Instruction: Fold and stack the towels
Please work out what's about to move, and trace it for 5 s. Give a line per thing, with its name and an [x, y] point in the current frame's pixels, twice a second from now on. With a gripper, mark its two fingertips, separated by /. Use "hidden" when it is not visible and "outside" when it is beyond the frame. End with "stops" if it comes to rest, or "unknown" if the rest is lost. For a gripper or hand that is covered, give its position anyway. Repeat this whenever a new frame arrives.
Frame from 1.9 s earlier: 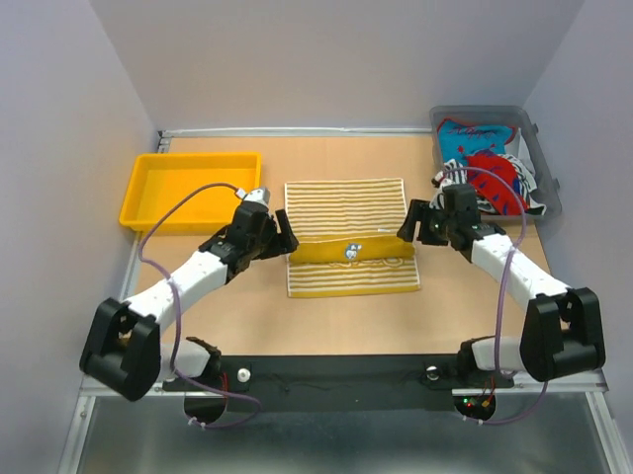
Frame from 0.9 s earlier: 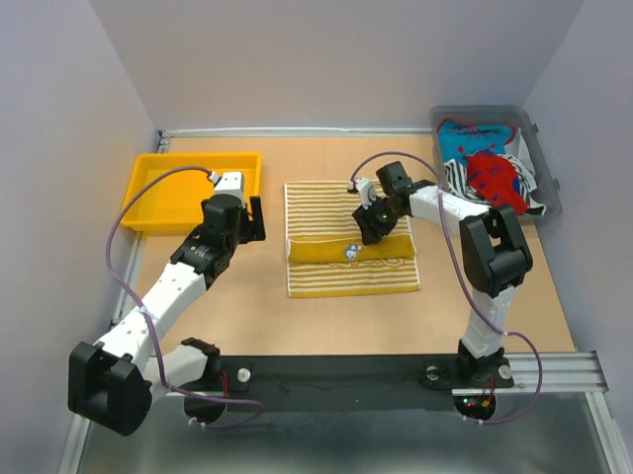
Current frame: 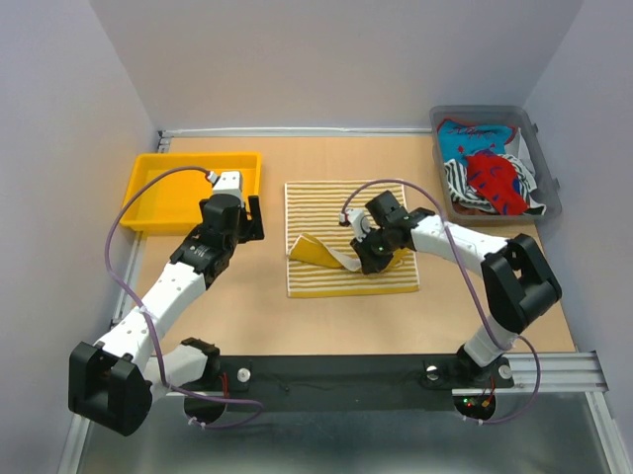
robot's left gripper: [228, 222]/[258, 221] [229, 225]/[259, 223] [282, 252]/[306, 252] [295, 270]/[316, 270] [293, 275]/[313, 273] [282, 276]/[302, 272] [279, 282]/[298, 279] [282, 284]/[297, 281] [284, 285]/[295, 283] [289, 285]/[294, 285] [292, 281]/[292, 281]
robot's right gripper: [363, 273]/[363, 272] [364, 299]/[372, 292] [381, 264]/[395, 259] [393, 276]/[413, 274] [416, 279]/[431, 284] [400, 276]/[411, 280] [406, 285]/[418, 289] [409, 287]/[420, 291] [411, 292]/[417, 294] stops

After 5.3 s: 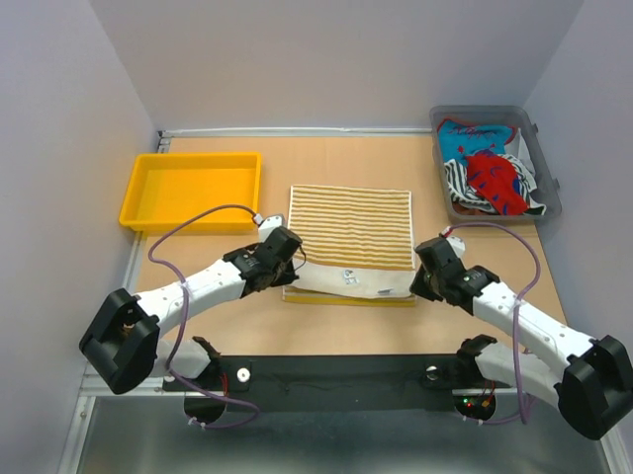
yellow and white striped towel: [350, 245] [348, 252] [349, 253] [346, 258] [343, 263] [341, 267] [343, 265] [345, 264] [346, 265] [352, 273] [362, 283]
robot's left gripper: [290, 275]/[290, 275] [289, 294]/[289, 294] [278, 300]/[296, 296] [300, 289]/[305, 288] [289, 311]/[298, 309] [294, 219]/[303, 215] [295, 210]/[298, 208] [287, 203]/[302, 198] [245, 202]/[276, 194] [229, 223]/[262, 217] [227, 222]/[261, 220]
robot's right gripper: [413, 287]/[413, 287] [418, 296]/[418, 296] [414, 286]/[428, 292] [406, 287]/[415, 291] [410, 293]/[420, 300] [375, 219]/[388, 225] [375, 203]/[384, 208] [384, 197]/[398, 203] [338, 264]/[361, 257] [351, 299]/[376, 292] [352, 257]/[382, 246]

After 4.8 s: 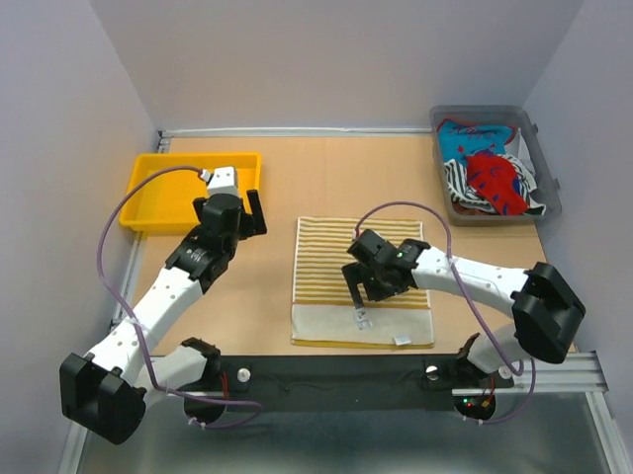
yellow and white striped towel: [362, 283] [362, 283] [362, 283] [362, 283] [362, 283] [362, 283] [362, 283] [360, 282] [359, 280] [360, 247] [354, 245]
robot's left gripper: [225, 218]/[259, 214] [229, 222]/[263, 222] [239, 226]/[272, 228] [254, 207]/[285, 212] [270, 200]/[299, 208] [285, 202]/[307, 212] [297, 211]/[314, 221] [304, 216]/[312, 220] [308, 217]/[309, 217] [304, 186]/[304, 186] [295, 190]/[295, 190]
robot's right gripper: [358, 302]/[386, 292] [383, 217]/[409, 207] [403, 217]/[418, 208] [405, 222]/[419, 213] [407, 227]/[417, 222] [409, 227]/[413, 225] [410, 227]/[411, 226] [410, 227]/[411, 226] [412, 223]/[412, 223] [410, 189]/[410, 189] [411, 190]/[411, 190]

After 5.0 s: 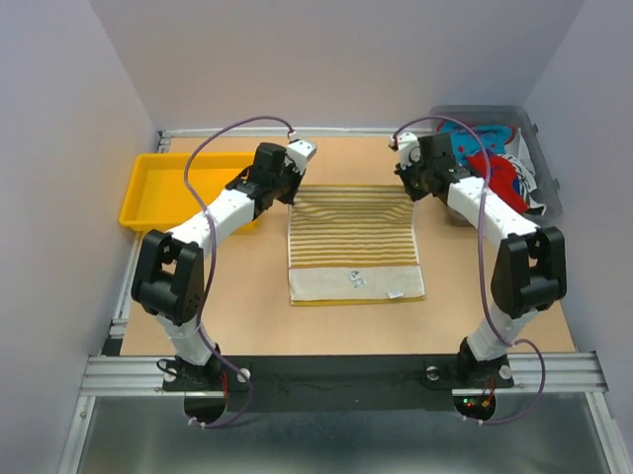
yellow and white striped towel: [354, 245] [355, 260] [357, 268] [357, 270] stops
robot's left gripper: [295, 190]/[295, 190] [295, 222]/[295, 222] [297, 248]/[297, 248] [295, 256]/[295, 256] [296, 263]/[296, 263] [295, 266]/[295, 266] [294, 262]/[294, 262] [295, 269]/[295, 269] [282, 278]/[304, 279] [295, 263]/[314, 263] [312, 283]/[328, 284]
robot's right gripper: [411, 190]/[411, 190] [418, 217]/[418, 217] [417, 245]/[417, 245] [416, 249]/[416, 249] [417, 257]/[417, 257] [415, 261]/[415, 261] [418, 254]/[418, 254] [417, 258]/[418, 258] [410, 258]/[418, 255] [382, 246]/[393, 244] [379, 276]/[390, 275]

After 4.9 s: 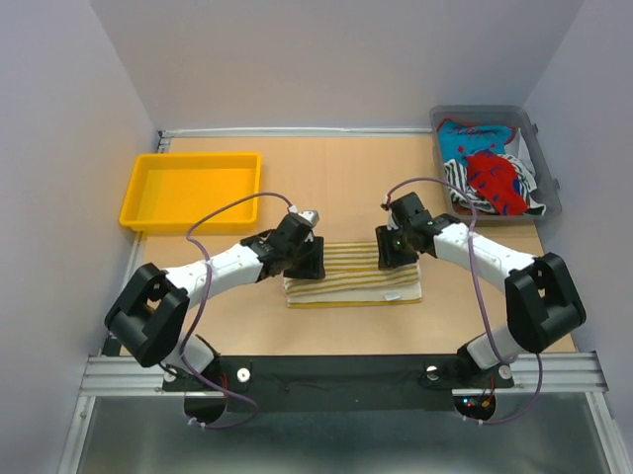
yellow and white striped towel: [354, 274] [354, 274] [353, 274] [352, 272] [354, 272] [357, 262] [358, 257] [357, 255] stops
robot's left gripper: [308, 274]/[325, 275] [315, 303]/[331, 305] [313, 286]/[326, 285] [296, 290]/[306, 287] [291, 260]/[309, 253] [293, 246]/[307, 240] [288, 224]/[311, 215] [216, 205]/[246, 195] [204, 224]/[236, 215] [206, 223]/[238, 215] [234, 242]/[260, 231]
robot's right gripper: [378, 267]/[389, 265] [384, 291]/[395, 291] [377, 272]/[385, 273] [399, 290]/[407, 294] [388, 237]/[407, 245] [397, 230]/[412, 240] [393, 215]/[412, 222] [311, 261]/[333, 246] [297, 287]/[313, 273] [303, 281]/[308, 276] [313, 276]/[313, 276]

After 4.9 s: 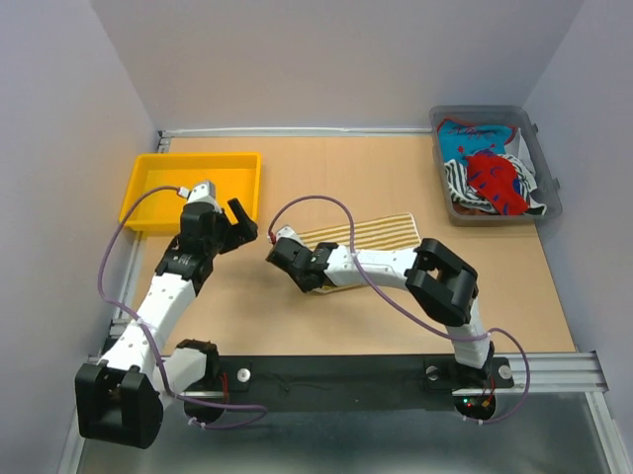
yellow and white striped towel: [357, 252] [363, 249] [364, 251] [361, 251] [359, 251] [355, 251] [343, 233] [298, 198] [262, 183] [239, 181] [219, 189]
robot's left gripper: [228, 236]/[255, 225] [272, 254]/[293, 241] [292, 260]/[311, 243] [295, 263]/[312, 245] [303, 260]/[316, 244] [311, 256]/[311, 256] [301, 232]/[302, 232] [261, 175]/[262, 175] [214, 164]/[214, 164] [186, 169]/[186, 169] [170, 171]/[170, 171]
robot's right gripper: [310, 277]/[310, 277] [313, 266]/[313, 266] [314, 273]/[314, 273] [309, 263]/[309, 263] [309, 267]/[309, 267] [308, 270]/[310, 269] [304, 281]/[327, 265] [329, 291]/[356, 273] [330, 299]/[355, 279] [320, 296]/[344, 276] [319, 297]/[343, 276]

